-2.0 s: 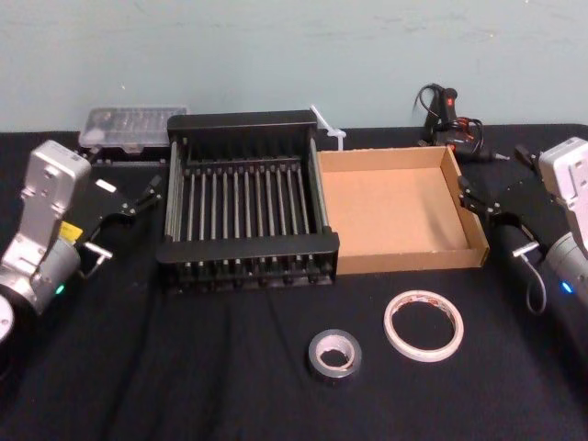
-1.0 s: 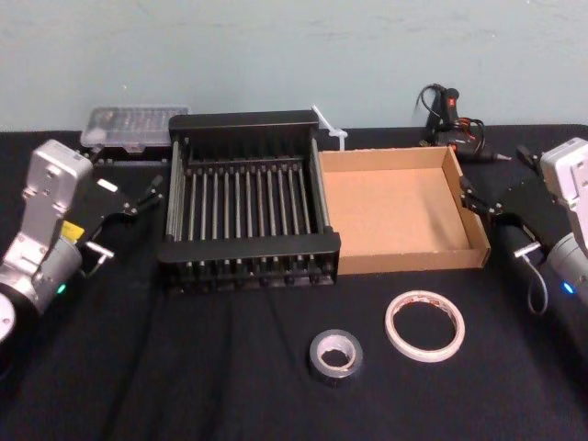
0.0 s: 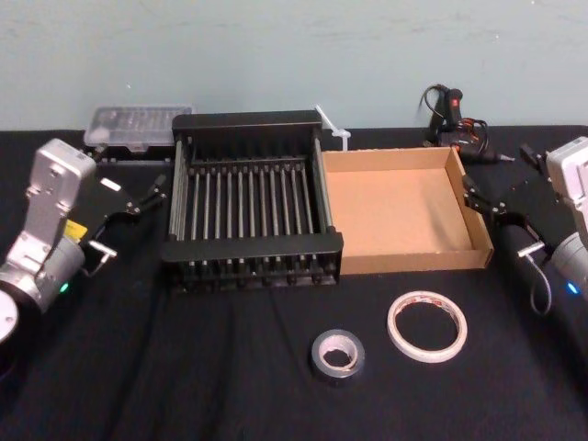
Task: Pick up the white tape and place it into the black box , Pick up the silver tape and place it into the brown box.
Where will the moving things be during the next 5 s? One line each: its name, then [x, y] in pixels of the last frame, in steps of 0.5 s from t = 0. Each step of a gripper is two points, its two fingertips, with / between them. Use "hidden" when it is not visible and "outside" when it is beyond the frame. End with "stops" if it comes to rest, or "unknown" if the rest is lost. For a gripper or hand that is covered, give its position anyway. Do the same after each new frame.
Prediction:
robot's right gripper: [470, 177]/[523, 151] [481, 184]/[537, 159] [482, 220]/[537, 196] [468, 265]/[520, 242] [450, 290]/[498, 267] [436, 308]/[481, 283] [429, 317]/[473, 291] [428, 319]/[472, 294] [426, 321]/[470, 295] stops

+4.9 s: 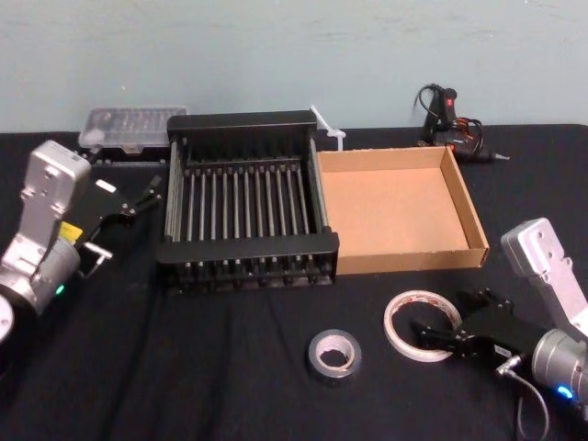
white tape roll: [425, 326] [425, 326] [425, 326] [425, 326] [425, 330] [424, 335] [424, 335] [425, 327] [427, 296] [424, 247] [401, 211]
robot's right gripper: [425, 323]/[468, 298] [425, 324]/[468, 298] [425, 324]/[468, 298] [425, 323]/[467, 298] [434, 317]/[457, 303] [446, 313]/[451, 309] [446, 313]/[451, 310] [445, 308]/[450, 305] [451, 277]/[456, 274] [449, 225]/[454, 222] [428, 190]/[434, 187]

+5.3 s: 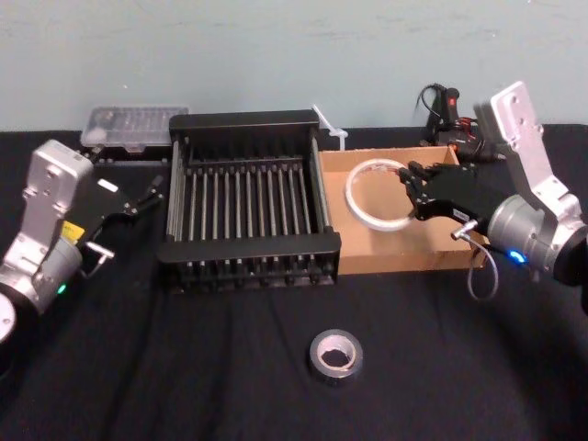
white tape roll: [382, 195] [348, 187] [315, 180] [303, 179] [295, 200] [290, 213] stops
robot's right gripper: [408, 173]/[413, 170] [371, 159]/[376, 155] [337, 154]/[342, 150] [326, 154]/[331, 150] [324, 155]/[333, 147] [313, 161]/[340, 140] [307, 167]/[348, 135] [324, 169]/[365, 136] [358, 210]/[399, 175] [364, 280]/[401, 241] [353, 317]/[387, 276]

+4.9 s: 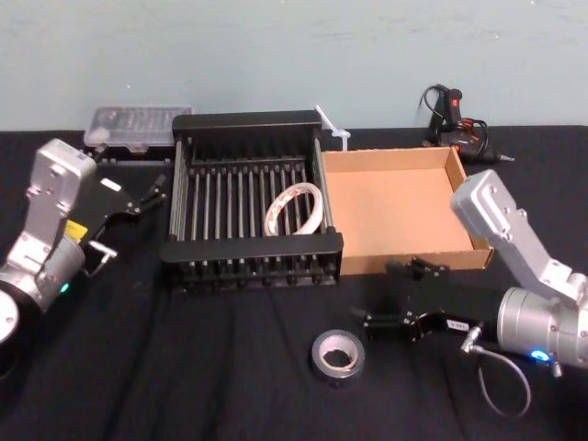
silver tape roll: [336, 356] [336, 356] [336, 356] [336, 356] [336, 356] [336, 356] [336, 356] [337, 355] [340, 353] [341, 354] [358, 314]
robot's right gripper: [355, 312]/[389, 272] [346, 334]/[378, 293] [341, 343]/[373, 302] [337, 351]/[368, 309] [335, 354]/[365, 313] [333, 354]/[364, 313] [334, 354]/[365, 313] [337, 349]/[360, 317] [346, 338]/[354, 327] [348, 336]/[354, 329] [366, 302]/[372, 296]

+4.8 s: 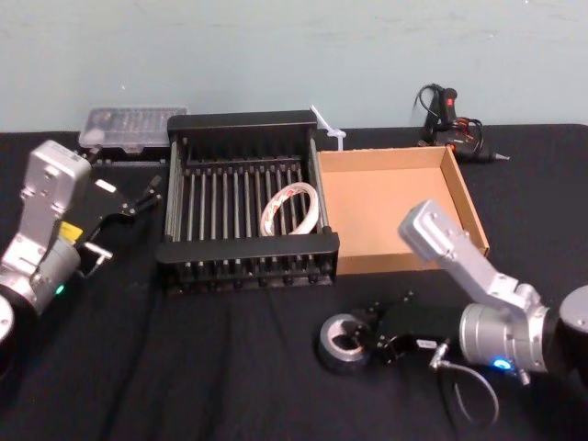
silver tape roll: [345, 343] [378, 271] [395, 215] [397, 220] [399, 224] stops
robot's right gripper: [353, 326]/[359, 318] [389, 256]/[396, 250] [409, 202]/[417, 198] [418, 191]/[426, 187] [417, 191]/[425, 187] [406, 196]/[431, 183] [397, 201]/[441, 179] [416, 180]/[463, 153] [442, 203]/[495, 173] [453, 215]/[506, 188] [452, 215]/[505, 188]

